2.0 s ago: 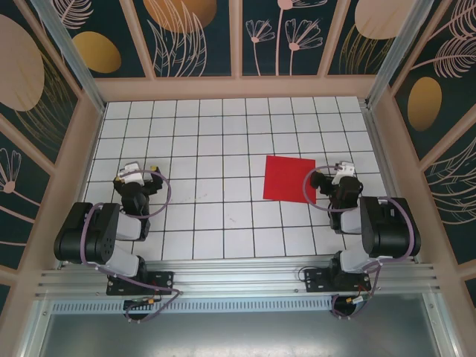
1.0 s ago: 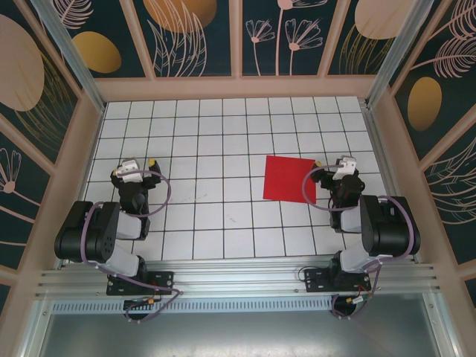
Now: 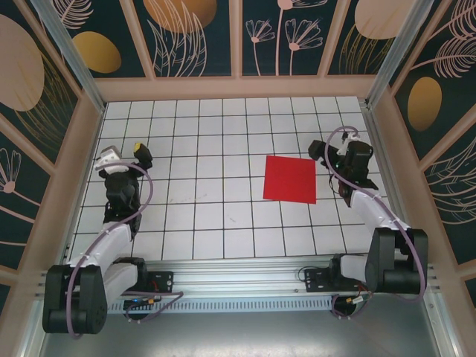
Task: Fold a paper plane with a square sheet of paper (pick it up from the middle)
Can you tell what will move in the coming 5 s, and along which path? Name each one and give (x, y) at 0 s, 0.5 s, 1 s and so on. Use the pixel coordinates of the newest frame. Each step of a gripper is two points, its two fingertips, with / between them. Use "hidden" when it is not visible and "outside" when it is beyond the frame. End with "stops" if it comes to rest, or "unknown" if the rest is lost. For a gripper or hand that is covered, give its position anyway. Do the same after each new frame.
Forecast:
red square paper: (290, 179) (283, 180) (276, 180) (269, 181) (269, 181) (264, 186) (260, 189) (259, 189) (254, 188) stops
robot's left gripper: (112, 156)/(137, 145) (142, 167)/(161, 157) (160, 179)/(176, 169) (167, 187)/(182, 178) (186, 194)/(202, 187) (190, 188)/(207, 182) (178, 181)/(198, 176) (168, 180)/(188, 174) (166, 182)/(187, 177) stops
robot's right gripper: (315, 143)/(335, 152) (274, 169)/(289, 175) (264, 169)/(281, 174) (241, 177)/(257, 179) (268, 167)/(284, 172) (261, 185)/(278, 188) (256, 180)/(277, 182) (243, 176)/(262, 177) (234, 175)/(256, 173) (241, 183)/(264, 181) (243, 186)/(265, 184)

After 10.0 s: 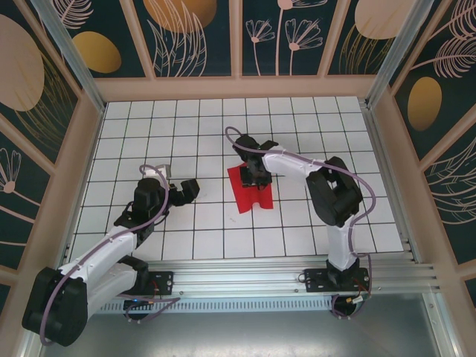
red square paper: (251, 187) (241, 176) (249, 182) (258, 187) (265, 191) stops
robot's left gripper: (175, 186)/(196, 182) (180, 183)/(199, 181) (198, 185)/(210, 182) (211, 181)/(219, 180) (226, 186)/(234, 184) (231, 185)/(238, 183) stops
robot's right gripper: (249, 184)/(258, 183) (243, 173)/(251, 174) (261, 183)/(272, 188) (268, 185)/(278, 189) (270, 190)/(280, 193) (270, 189)/(280, 193) (268, 187)/(279, 191) stops

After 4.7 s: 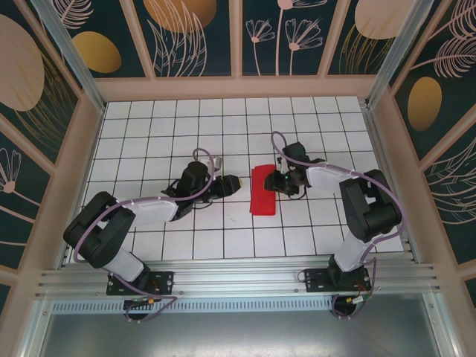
robot's left gripper: (234, 185)/(241, 183) (234, 185)/(241, 183) (235, 186)/(242, 184) (235, 186)/(242, 184) (238, 185)/(243, 183) (253, 182)/(253, 182) (256, 186)/(256, 186) stops
robot's right gripper: (267, 188)/(277, 190) (266, 188)/(276, 189) (266, 189)/(275, 190) (266, 190)/(275, 190) (267, 190)/(276, 190) (267, 190)/(276, 190) (267, 190)/(276, 190) (267, 189)/(276, 190) (270, 180)/(282, 182) (268, 174)/(271, 175) (272, 187)/(275, 188)

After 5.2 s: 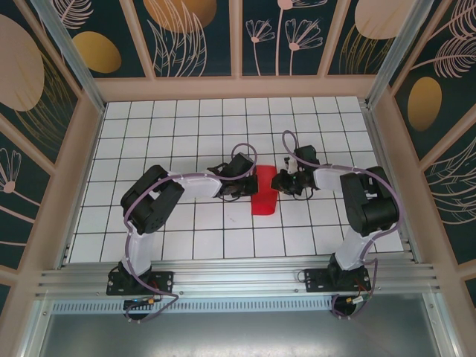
robot's right gripper: (272, 187)/(275, 188) (269, 189)/(272, 190) (270, 198)/(273, 199) (266, 207)/(270, 208) (266, 204)/(270, 205) (269, 211)/(272, 212) (272, 208)/(275, 210) (274, 189)/(277, 191) (276, 190)/(280, 192) (272, 179)/(276, 180) (273, 178)/(276, 180)

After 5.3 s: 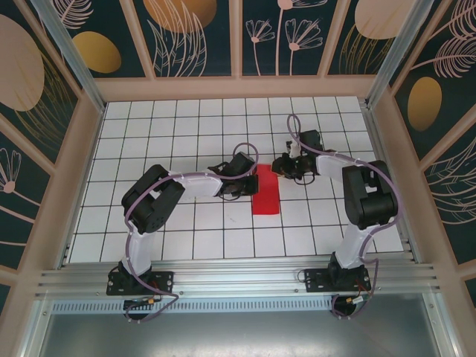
robot's right gripper: (271, 170)/(274, 171) (272, 175)/(275, 176) (270, 166)/(273, 168) (271, 167)/(274, 169) (271, 167)/(274, 168) (270, 165)/(273, 167) (272, 167)/(274, 168) (273, 177)/(276, 179) (269, 179)/(272, 180) (272, 188)/(275, 190) (274, 200)/(276, 201)

